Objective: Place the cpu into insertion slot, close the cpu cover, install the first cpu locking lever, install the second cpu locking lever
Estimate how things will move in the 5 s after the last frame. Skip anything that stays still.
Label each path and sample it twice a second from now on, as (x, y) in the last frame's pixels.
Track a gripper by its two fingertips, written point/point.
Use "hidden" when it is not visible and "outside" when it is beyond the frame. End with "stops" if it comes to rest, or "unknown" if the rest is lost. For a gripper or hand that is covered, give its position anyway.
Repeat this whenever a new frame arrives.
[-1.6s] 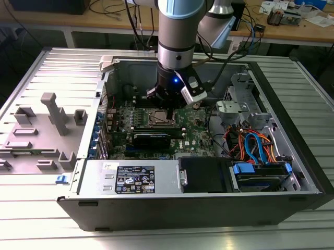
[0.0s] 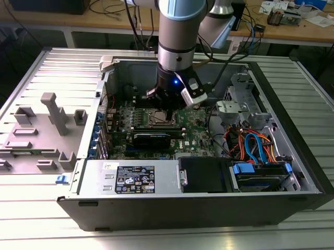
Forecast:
gripper: (169, 118)/(169, 118) (168, 118)/(168, 118) (168, 120)/(168, 120) (166, 121)/(166, 121) (163, 123)/(163, 123) (158, 123)/(158, 123) stops

